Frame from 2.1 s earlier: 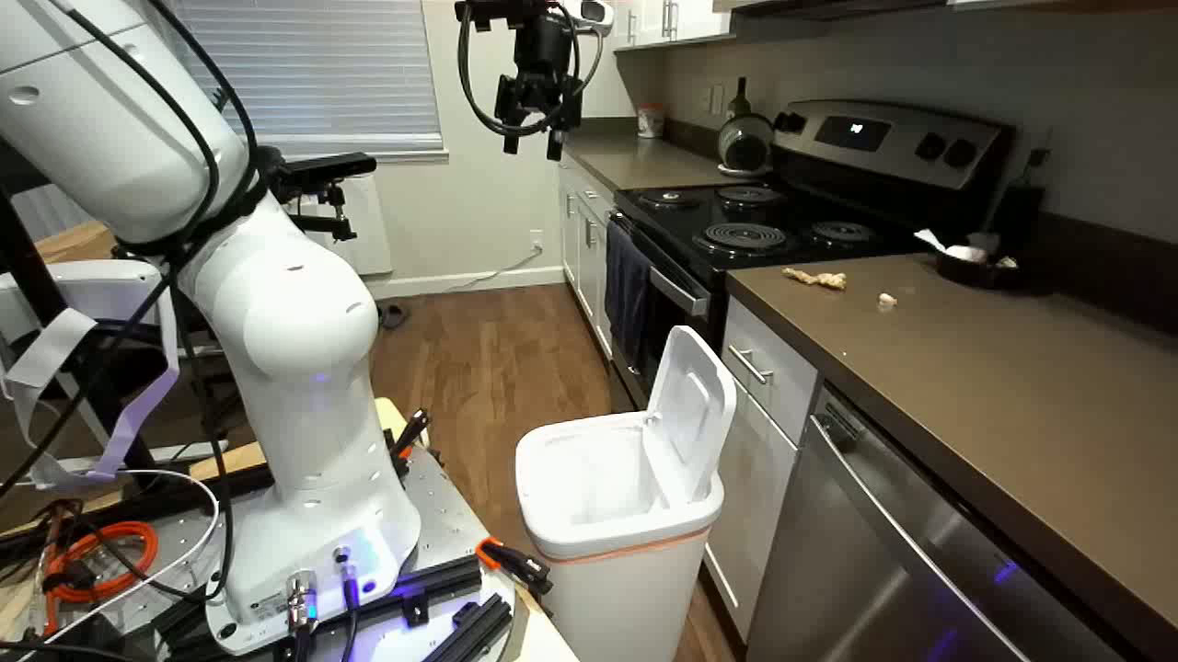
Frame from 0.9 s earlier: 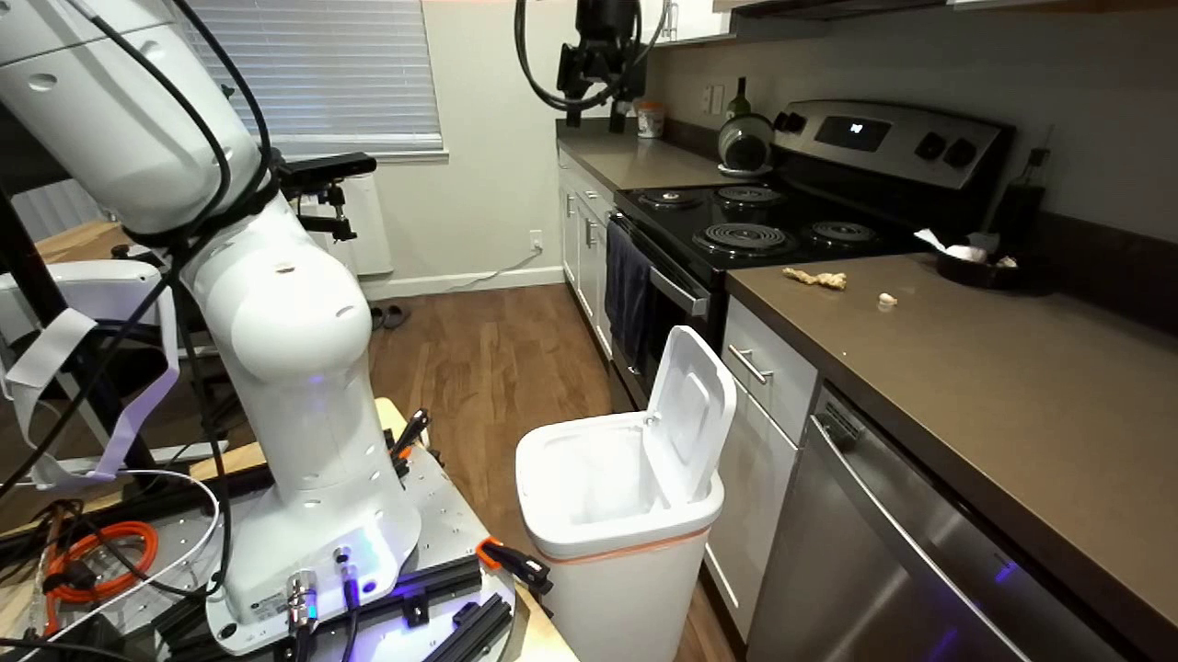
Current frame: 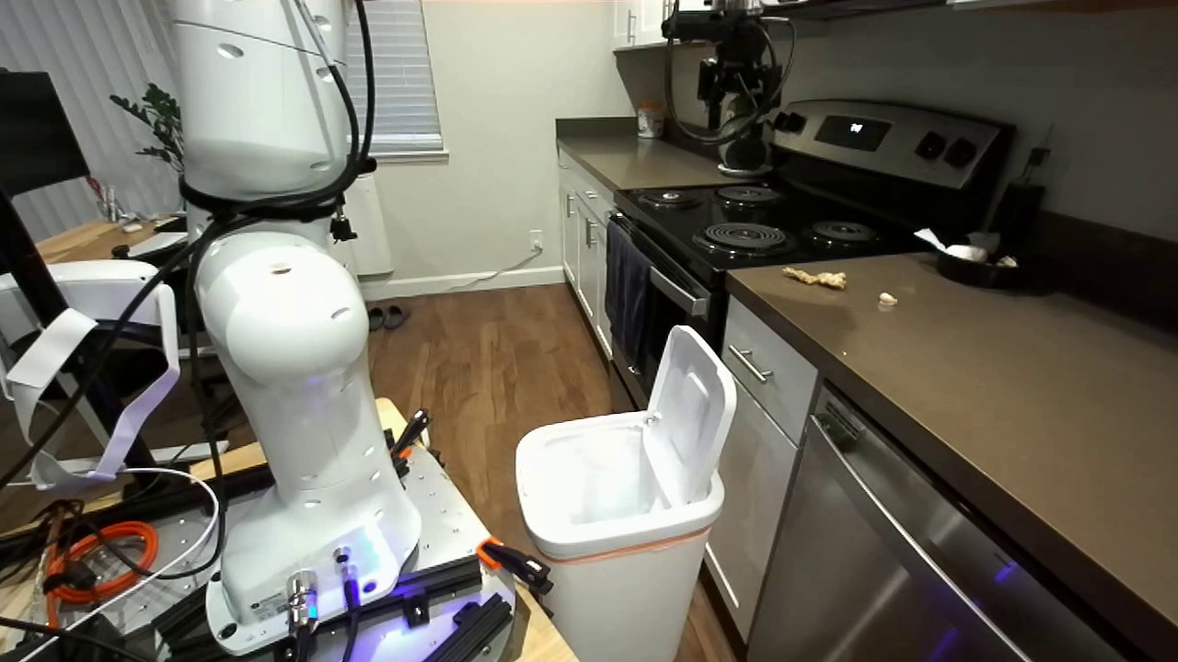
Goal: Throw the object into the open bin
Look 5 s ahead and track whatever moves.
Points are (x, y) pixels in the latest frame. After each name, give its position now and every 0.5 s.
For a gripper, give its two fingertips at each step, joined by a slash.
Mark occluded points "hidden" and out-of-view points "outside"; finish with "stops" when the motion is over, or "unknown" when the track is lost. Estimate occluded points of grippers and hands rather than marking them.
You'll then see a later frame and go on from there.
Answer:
gripper: (755, 138)/(717, 130) (761, 152)/(725, 143) (779, 184)/(753, 172) (783, 184)/(766, 169) (771, 205)/(773, 186) (793, 244)/(809, 227) (803, 270)/(820, 259) (806, 267)/(827, 252) (805, 280)/(821, 268) (810, 279)/(815, 275) (800, 241)/(801, 240)

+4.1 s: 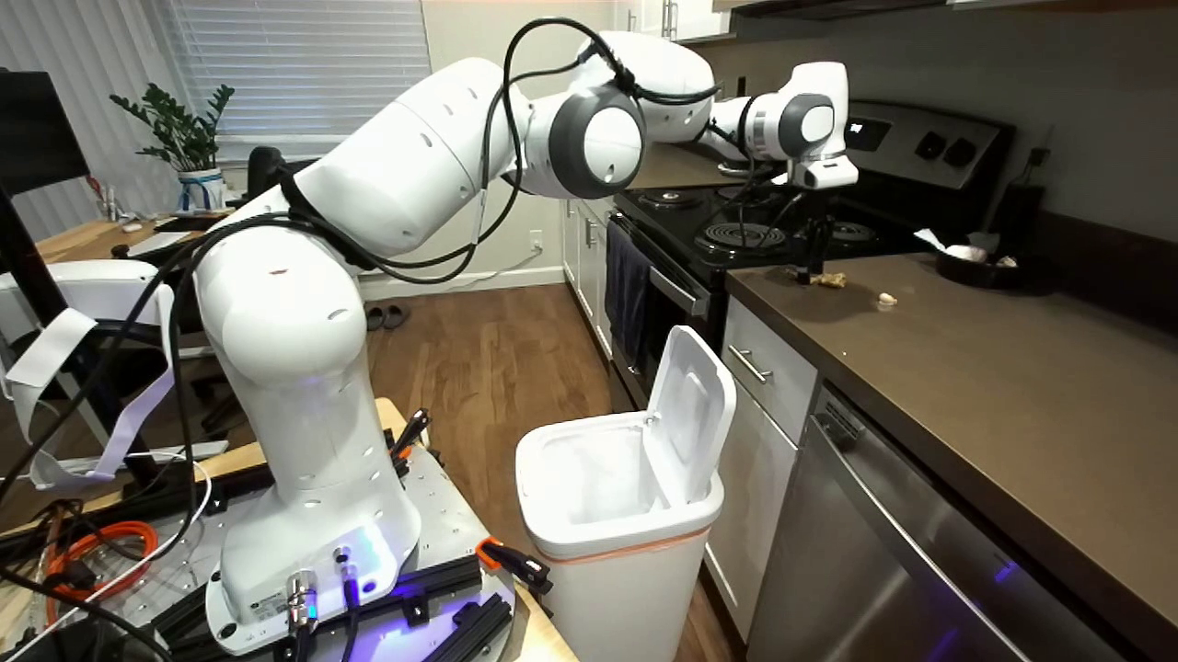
gripper: (806, 284)/(818, 274) (810, 272)/(813, 270) (802, 235)/(805, 233) (821, 255)/(836, 247) (814, 276)/(841, 264) (803, 281)/(824, 271) (801, 287)/(820, 278) (800, 286)/(826, 274) (809, 292)/(835, 278) (820, 291)/(835, 281) (821, 290)/(833, 282)

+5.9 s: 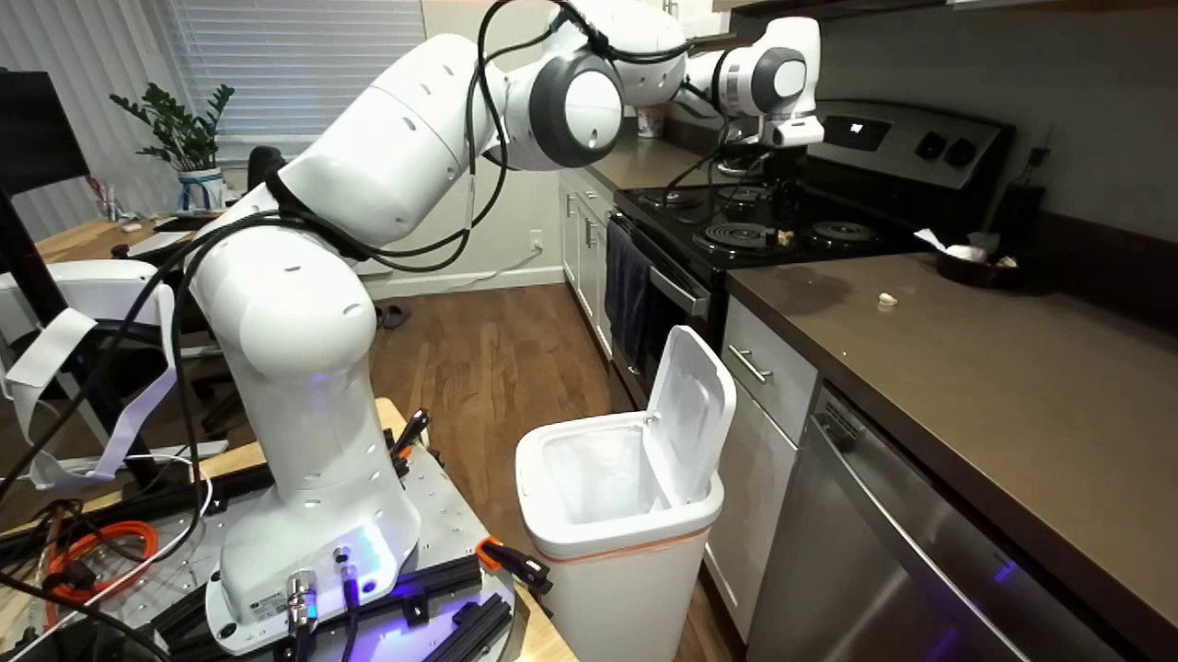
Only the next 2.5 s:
long tan food scrap: (775, 237) (752, 247) (739, 256) (696, 261) (639, 335) (607, 405)
gripper: (773, 245)/(784, 239) (751, 255)/(761, 248) (740, 265)/(750, 257) (694, 268)/(706, 262) (629, 286)/(643, 280) (597, 288)/(628, 273)

